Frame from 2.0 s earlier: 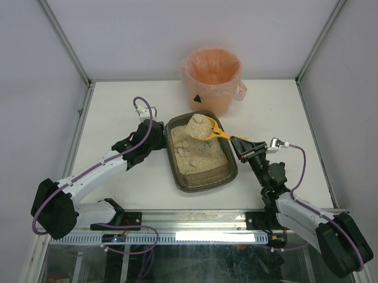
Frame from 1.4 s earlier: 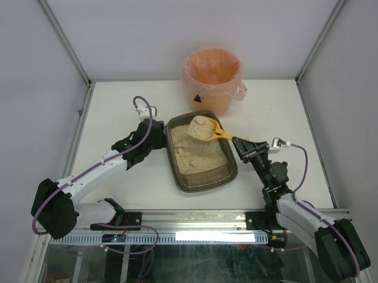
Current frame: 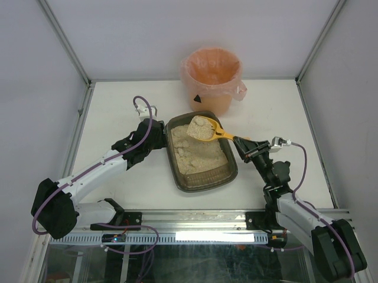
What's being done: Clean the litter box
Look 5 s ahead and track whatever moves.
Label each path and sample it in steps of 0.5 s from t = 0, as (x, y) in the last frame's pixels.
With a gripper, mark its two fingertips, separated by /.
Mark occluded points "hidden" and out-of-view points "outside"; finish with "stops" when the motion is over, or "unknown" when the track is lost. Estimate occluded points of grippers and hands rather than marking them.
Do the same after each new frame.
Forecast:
yellow slotted litter scoop: (211, 131) (213, 131) (212, 132) (213, 132) (211, 132) (211, 132) (207, 136) (208, 135) (208, 135) (209, 134) (212, 115)
beige litter clump: (200, 122) (202, 123) (202, 124) (204, 125) (203, 127) (204, 127) (202, 131) (199, 130) (199, 130) (199, 129) (203, 110)
robot's right gripper: (235, 136)/(234, 137) (236, 136)/(235, 137) (235, 137)/(234, 138) (236, 137)/(236, 138) (236, 136)/(235, 138) (236, 136)/(236, 137) (231, 140)/(230, 141) (230, 138)/(230, 140) (230, 138)/(230, 140) (231, 138)/(231, 140) (235, 120)/(235, 122)

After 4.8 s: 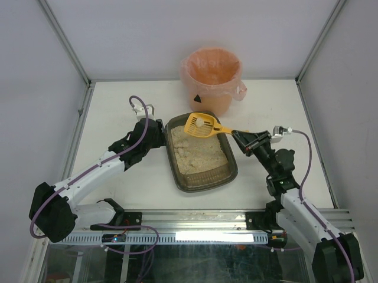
yellow slotted litter scoop: (209, 127) (219, 90) (228, 60) (225, 58) (233, 49) (231, 63) (218, 120) (218, 146) (217, 147) (213, 147) (210, 147)
beige litter clump: (200, 122) (210, 86) (219, 56) hidden hidden hidden hidden hidden hidden hidden hidden
robot's left gripper: (156, 136)/(166, 135) (154, 135)/(165, 134) (154, 136)/(164, 135) (155, 137)/(166, 136) (156, 138)/(167, 137) (158, 136)/(169, 135) (161, 136)/(172, 136) (163, 140)/(173, 139) stops
robot's right gripper: (233, 131)/(233, 132) (238, 97)/(238, 99) (248, 62)/(249, 64) (237, 57)/(239, 57) (244, 52)/(247, 51) (250, 60)/(253, 60) (223, 119)/(226, 119) (215, 136)/(218, 135) (211, 137)/(214, 136) (205, 137)/(208, 136) (201, 136)/(204, 136)

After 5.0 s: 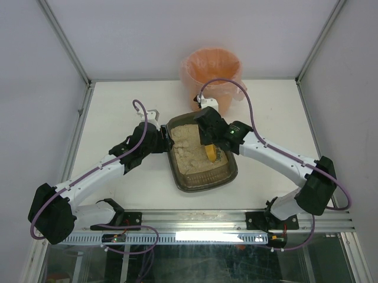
yellow slotted litter scoop: (210, 147) (205, 148) (204, 151) (203, 152) (198, 150) (199, 152) (201, 153) (204, 150) (205, 143) (207, 139) (208, 137)
beige litter clump: (193, 163) (191, 163) (190, 161) (188, 160) (186, 157) (188, 157) (190, 156) (194, 152) (195, 145) (198, 141) (201, 140)
robot's right gripper: (201, 136)/(204, 136) (202, 137)/(205, 137) (217, 144)/(219, 145) (214, 151)/(216, 152) (208, 149)/(210, 151) (213, 152)/(215, 154) (218, 153)/(220, 155) (222, 151)/(223, 153) (225, 147)/(225, 148) (227, 144)/(227, 145) (229, 143)/(229, 144)

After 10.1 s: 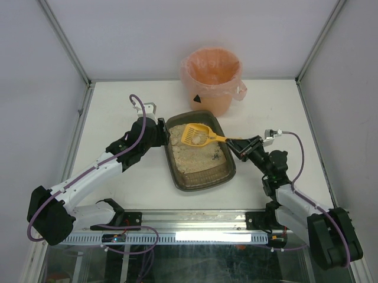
yellow slotted litter scoop: (205, 136) (204, 136) (204, 137) (205, 137) (207, 136) (207, 135) (210, 133) (212, 91) (224, 59) (227, 51) (241, 37)
beige litter clump: (196, 140) (195, 140) (195, 139) (194, 141) (195, 140) (194, 139) (197, 135) (201, 93) (213, 62) (202, 72) hidden
robot's left gripper: (159, 134)/(169, 134) (159, 134)/(169, 134) (158, 134)/(169, 134) (158, 134)/(169, 134) (158, 135)/(169, 134) (157, 135)/(170, 134) (155, 134)/(171, 133) (149, 132)/(167, 131) (145, 137)/(162, 135) stops
robot's right gripper: (226, 139)/(226, 140) (225, 139)/(225, 140) (226, 138)/(226, 140) (226, 140)/(226, 141) (227, 139)/(227, 140) (228, 136)/(229, 138) (230, 135)/(230, 137) (238, 96)/(238, 97) (244, 60)/(245, 61) (241, 52)/(243, 51) (250, 43)/(253, 42)

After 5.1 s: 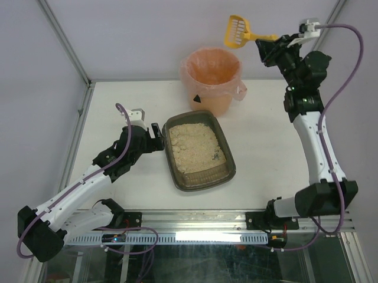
yellow slotted litter scoop: (245, 34) (221, 79) (203, 131) (200, 136) (197, 140) (194, 142) (199, 145) (195, 143) (193, 143) (200, 145) (204, 137)
robot's right gripper: (259, 39)/(262, 39) (234, 87)/(237, 86) (210, 128)/(213, 128) (208, 132)/(211, 132) (202, 132)/(205, 132) (206, 140)/(208, 142) (215, 144)/(216, 145) (208, 142)/(209, 143) (208, 143)/(210, 144) (216, 145)/(217, 147) (222, 138)/(223, 140)

